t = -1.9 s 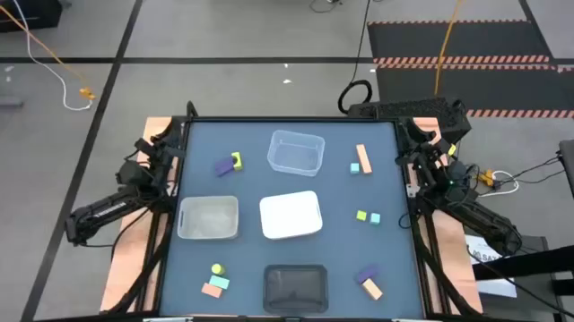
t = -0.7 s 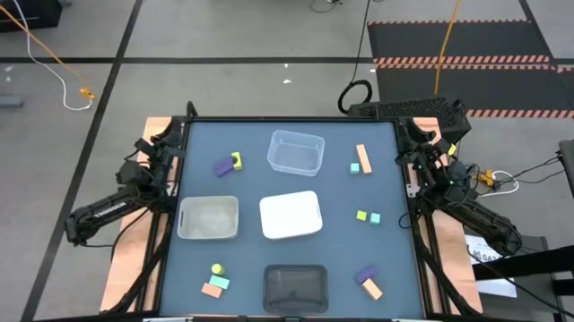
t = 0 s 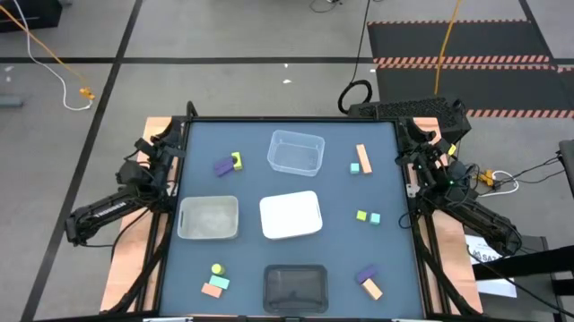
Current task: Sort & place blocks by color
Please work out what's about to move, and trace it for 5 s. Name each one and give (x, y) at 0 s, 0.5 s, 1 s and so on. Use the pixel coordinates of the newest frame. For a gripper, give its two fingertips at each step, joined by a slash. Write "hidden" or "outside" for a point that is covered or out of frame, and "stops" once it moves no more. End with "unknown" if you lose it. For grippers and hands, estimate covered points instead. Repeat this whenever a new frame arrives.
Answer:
long tan block: (363, 158) (363, 158) (363, 158) (363, 158) (363, 158) (363, 158) (363, 158) (363, 158) (361, 157) (347, 148) (334, 139)
robot's right gripper: (396, 127)/(403, 121) (396, 127)/(403, 121) (396, 127)/(403, 121) (393, 129)/(398, 123) (372, 142)/(379, 137) (365, 149)/(374, 146) (365, 155)/(375, 152) (362, 161)/(375, 157) (358, 164)/(371, 159) (360, 161)/(365, 160) (337, 133)/(340, 131)

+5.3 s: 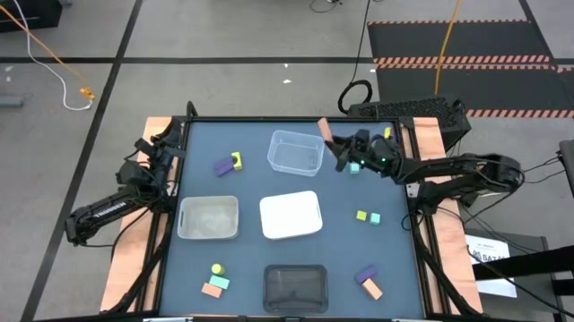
long tan block: (326, 133) (316, 143) (306, 153) (302, 157) stops
teal cube: (354, 168) hidden hidden hidden (354, 168) hidden hidden hidden hidden (300, 182) (301, 200)
robot's left gripper: (176, 119)/(179, 121) (176, 119)/(179, 121) (176, 119)/(179, 121) (176, 119)/(179, 121) (176, 119)/(179, 121) (176, 119)/(179, 121) (176, 119)/(179, 121) (176, 119)/(179, 121) (176, 119)/(179, 121) (176, 119)/(179, 121) (198, 132)/(197, 136)
robot's right gripper: (323, 140)/(326, 137) (302, 145)/(306, 141) (299, 150)/(305, 143) (316, 153)/(326, 144) (344, 162)/(357, 160) (347, 169)/(358, 166) (342, 164)/(348, 163) (303, 148)/(306, 144) (296, 173)/(298, 167) (295, 189)/(296, 182) (297, 211)/(297, 204)

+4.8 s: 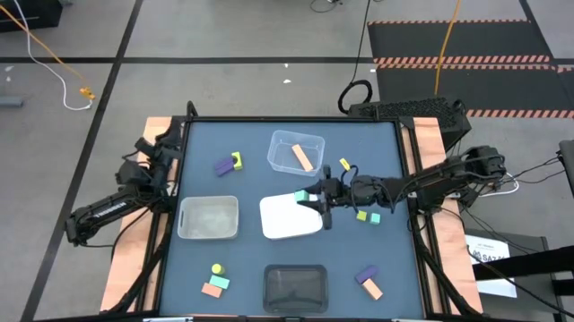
teal cube: (301, 196) (301, 206) (302, 211) (303, 213) (305, 216) (308, 220) (310, 225) stops
robot's left gripper: (180, 121)/(181, 122) (208, 143)/(206, 146) (217, 154)/(215, 156) (220, 155)/(218, 158) (222, 162)/(219, 166) (223, 165)/(220, 169) (224, 163)/(222, 165) (232, 162)/(233, 165) (239, 162)/(244, 168) stops
robot's right gripper: (297, 203)/(297, 196) (294, 219)/(295, 211) (296, 216)/(296, 208) (298, 216)/(298, 209) (298, 218)/(299, 207) (298, 219)/(299, 205) (304, 211)/(305, 197) (316, 199)/(318, 185) (318, 194)/(321, 180) stops

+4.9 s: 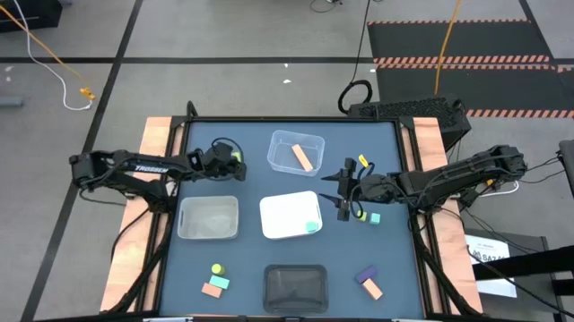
lime arch block: (237, 161) (242, 157) (246, 152) (251, 152) (256, 170) (261, 188) (246, 211) (228, 218) (226, 225) stops
robot's left gripper: (237, 161)/(245, 165) (239, 162)/(246, 166) (242, 162)/(246, 164) (255, 148)/(258, 151) (257, 154)/(257, 160) (261, 190)/(259, 195) (243, 226)/(243, 230) (223, 223)/(224, 226) (216, 222)/(219, 228) (241, 202)/(239, 209) (235, 161)/(241, 170)

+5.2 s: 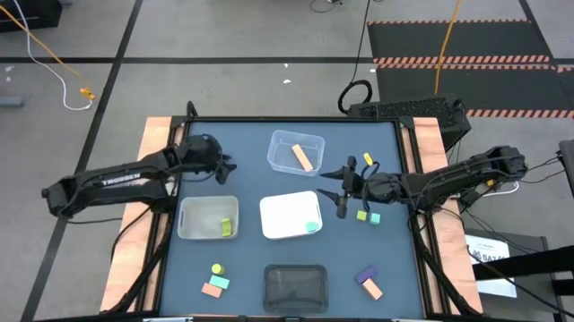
purple block: hidden (222, 160) (223, 159) (232, 151) (251, 141) (255, 156) (263, 178) (271, 203) (276, 224) (278, 227) (279, 229)
robot's left gripper: (229, 157)/(236, 165) (213, 155)/(224, 162) (215, 158)/(222, 163) (231, 145)/(235, 147) (253, 141)/(254, 145) (256, 158)/(256, 163) (262, 171)/(261, 176) (272, 209)/(269, 213) (274, 228)/(271, 232) stops
robot's right gripper: (316, 189)/(320, 175) (316, 181)/(321, 168) (316, 179)/(321, 166) (316, 179)/(321, 167) (316, 178)/(321, 167) (315, 177)/(320, 166) (308, 176)/(312, 162) (291, 199)/(290, 184) (286, 228)/(282, 212) (282, 238)/(278, 222) (280, 234)/(278, 227)

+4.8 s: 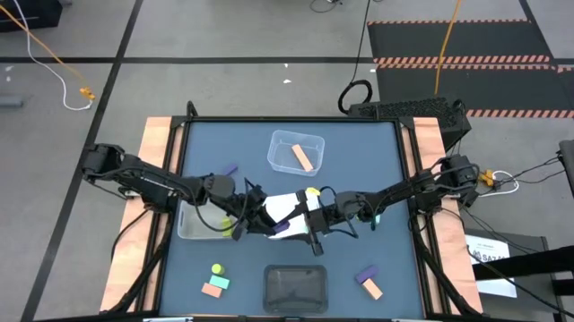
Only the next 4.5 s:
teal cube: hidden hidden hidden (311, 226) (311, 226) (309, 227) (278, 236) (271, 236) (277, 235) (278, 234)
purple block: (279, 228) (281, 233) (289, 251) (297, 268) (296, 277) (302, 288) (309, 292) stops
white container: (291, 215) (291, 215) (291, 215) (291, 215) (291, 215) (288, 215) (271, 216) (267, 215) (272, 214) (273, 214)
robot's left gripper: (278, 229)/(276, 233) (278, 229)/(276, 233) (281, 224)/(275, 234) (280, 207)/(278, 217) (277, 212)/(276, 222) (267, 206)/(267, 216) (265, 189)/(267, 199) (264, 187)/(268, 196) (265, 196)/(269, 204) (253, 182)/(260, 190)
robot's right gripper: (281, 237)/(277, 224) (280, 233)/(278, 229) (291, 234)/(290, 232) (298, 266)/(297, 263) (290, 280)/(290, 277) (290, 286)/(288, 275) (298, 271)/(294, 256) (296, 240)/(298, 227) stops

